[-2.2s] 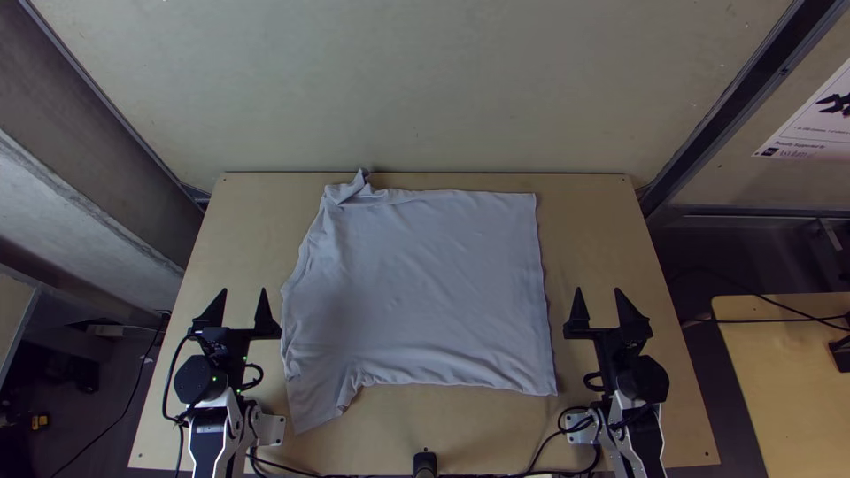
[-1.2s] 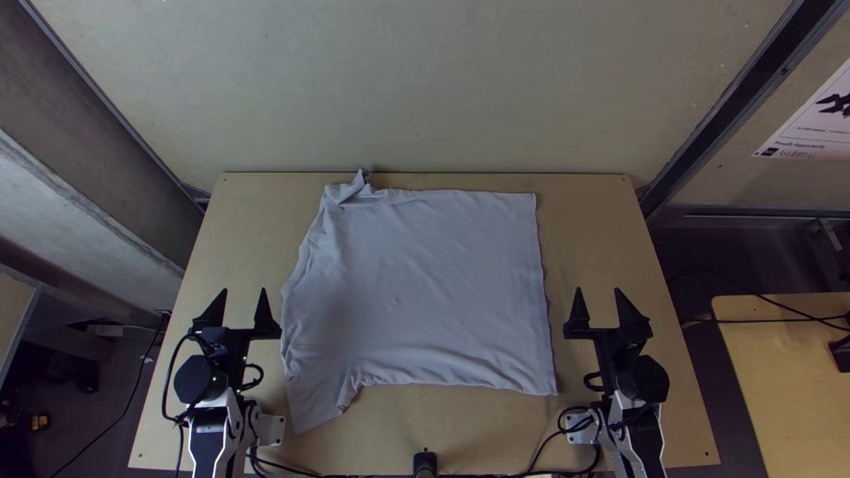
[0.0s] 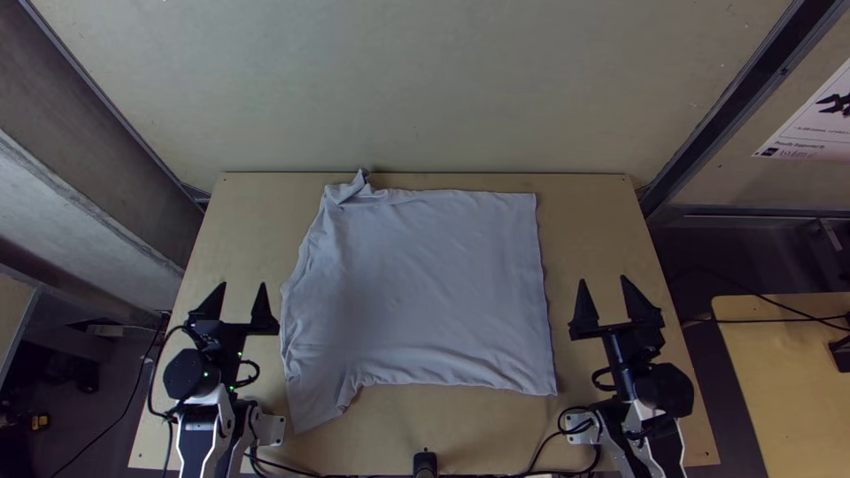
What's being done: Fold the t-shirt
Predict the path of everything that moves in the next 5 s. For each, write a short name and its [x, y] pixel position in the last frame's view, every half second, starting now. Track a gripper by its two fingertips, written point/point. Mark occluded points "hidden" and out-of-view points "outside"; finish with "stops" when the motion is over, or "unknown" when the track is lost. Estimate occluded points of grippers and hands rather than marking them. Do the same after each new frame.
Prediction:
robot's left gripper: [227, 282]/[270, 283] [209, 229]/[256, 230] [227, 170]/[272, 176] [263, 146]/[303, 154] [300, 151]/[332, 158] [317, 172]/[346, 179] [333, 183]/[360, 191] [333, 182]/[360, 190] [334, 187]/[361, 194] [337, 184]/[364, 192] [324, 165]/[353, 171]
robot's right gripper: [578, 278]/[622, 274] [581, 230]/[630, 224] [572, 155]/[622, 149] [544, 140]/[587, 137] [529, 146]/[564, 149] [522, 159]/[556, 163] [520, 165]/[553, 169] [521, 167]/[555, 171] [524, 168]/[557, 173] [526, 175]/[557, 181] [523, 176]/[553, 183]

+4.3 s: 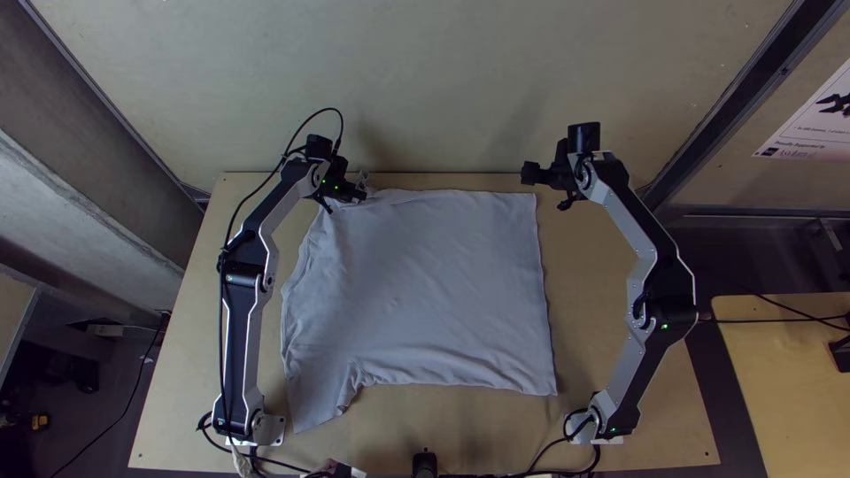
robot's left gripper: [337, 188]/[364, 197] [331, 175]/[359, 182] [322, 159]/[351, 165] [322, 159]/[351, 165] [333, 155]/[338, 156] [318, 151]/[343, 154] [327, 164]/[327, 164] [320, 175]/[320, 175] [314, 203]/[314, 203] [299, 228]/[330, 233] [291, 247]/[323, 249]
robot's right gripper: [523, 173]/[555, 178] [526, 176]/[556, 182] [519, 181]/[548, 188] [506, 191]/[534, 198] [509, 186]/[537, 193] [513, 177]/[543, 183] [517, 174]/[548, 178] [520, 186]/[551, 190] [521, 203]/[554, 206] [516, 232]/[548, 233] [529, 232]/[564, 235]

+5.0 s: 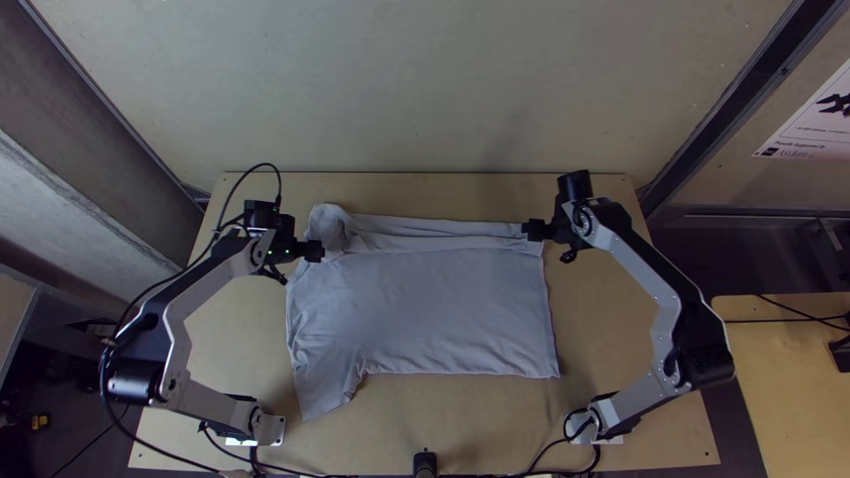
light grey t-shirt: [414, 300] [414, 300] [414, 300] [414, 300] [414, 300] [414, 300] [414, 300] [414, 298] [413, 293] [413, 282] [413, 266]
robot's left gripper: [291, 247]/[323, 249] [281, 247]/[316, 251] [277, 273]/[313, 278] [274, 280]/[310, 284] [265, 325]/[301, 331] [263, 364]/[300, 374] [272, 372]/[307, 382] [278, 374]/[313, 385] [264, 343]/[300, 347] [260, 322]/[297, 326] [266, 275]/[301, 277]
robot's right gripper: [529, 232]/[564, 235] [555, 259]/[595, 263] [538, 347]/[576, 344] [535, 370]/[573, 368] [526, 364]/[562, 363] [525, 360]/[560, 359] [526, 355]/[561, 355] [528, 353]/[564, 355] [529, 347]/[565, 349] [531, 325]/[567, 327] [527, 293]/[562, 295]

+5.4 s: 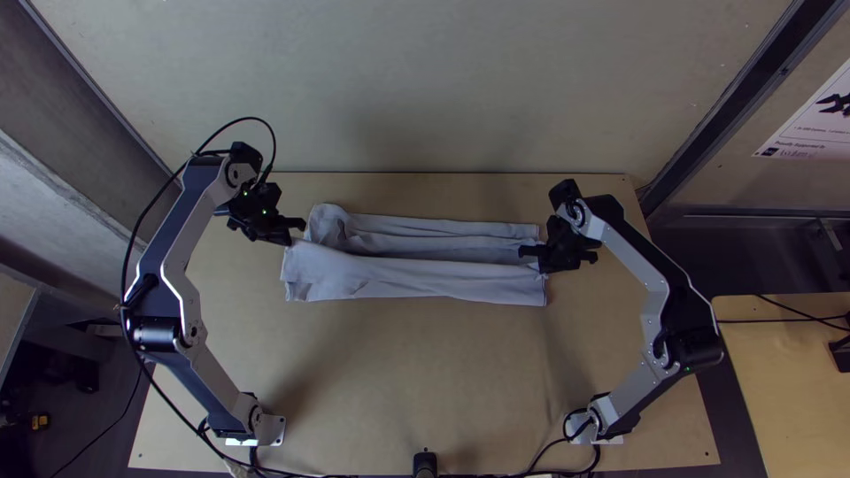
light grey t-shirt: [412, 258] [414, 255] [415, 252] [414, 251] [413, 249] [412, 248] [412, 248] [413, 248] [414, 248] [412, 250] [367, 248]
robot's left gripper: [284, 245]/[289, 245] [298, 226]/[298, 226] [311, 227]/[311, 227] [306, 219]/[336, 219] [295, 229]/[323, 224] [280, 225]/[303, 213] [286, 245]/[301, 230] [305, 247]/[317, 233] [331, 246]/[351, 236] [329, 247]/[357, 244] [274, 231]/[306, 229]
robot's right gripper: [524, 270]/[558, 272] [520, 243]/[554, 246] [520, 243]/[552, 246] [521, 243]/[552, 247] [528, 235]/[562, 238] [540, 217]/[576, 222] [543, 219]/[579, 224] [538, 225]/[575, 230] [537, 223]/[574, 227] [537, 231]/[574, 236] [537, 237]/[573, 242]

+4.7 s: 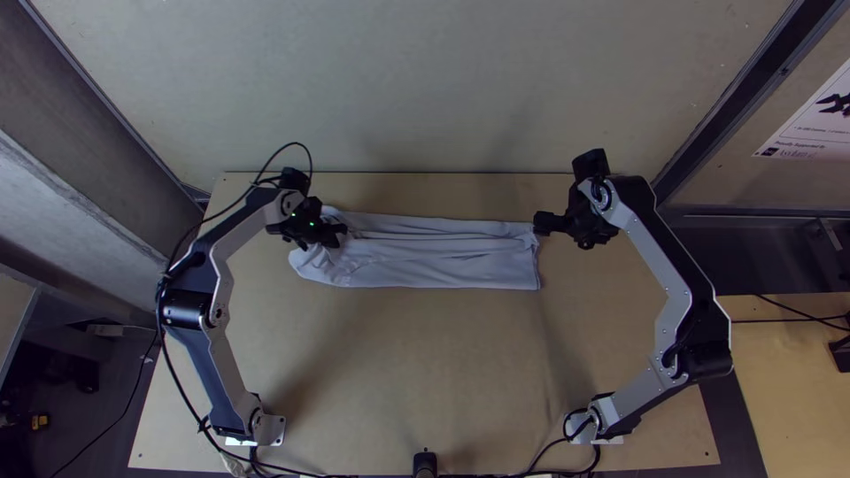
light grey t-shirt: [410, 251] [337, 246] [326, 245] [343, 246] [368, 249] [383, 250] [395, 251] [402, 252] stops
robot's left gripper: [318, 247]/[347, 244] [245, 230]/[279, 231] [226, 214]/[264, 226] [264, 206]/[299, 225] [321, 208]/[352, 230] [365, 223]/[394, 246] [437, 223]/[469, 220] [437, 227]/[468, 223] [351, 174]/[385, 172] [241, 134]/[287, 136] [152, 146]/[210, 146]
robot's right gripper: [538, 233]/[575, 238] [537, 238]/[574, 243] [540, 241]/[577, 247] [548, 242]/[585, 249] [557, 243]/[593, 251] [558, 250]/[594, 259] [552, 265]/[589, 272] [552, 262]/[588, 270] [564, 214]/[603, 216] [597, 141]/[647, 141] [633, 147]/[696, 140]

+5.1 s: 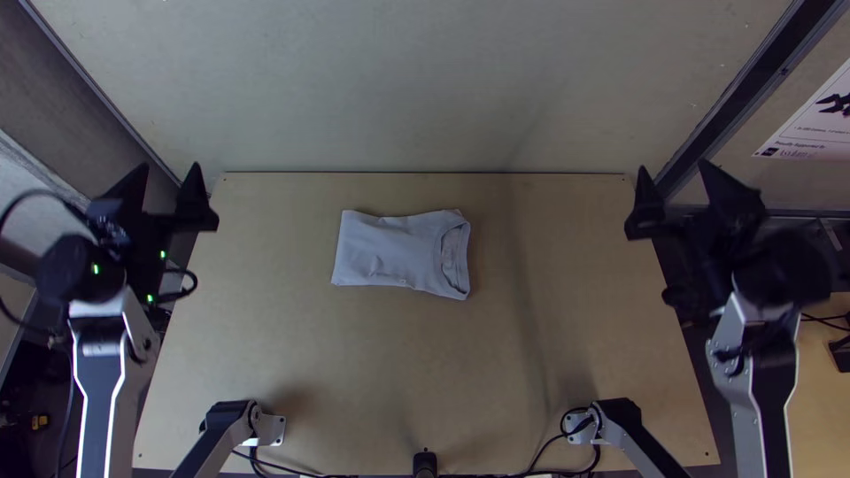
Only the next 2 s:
robot's left gripper: [142, 158]/[202, 158] [152, 237]/[210, 236] [193, 272]/[243, 271] [226, 285]/[269, 286] [230, 289]/[272, 290]
robot's right gripper: [636, 162]/[701, 154] [625, 243]/[686, 238] [601, 277]/[654, 274] [573, 290]/[617, 285] [573, 290]/[616, 285]

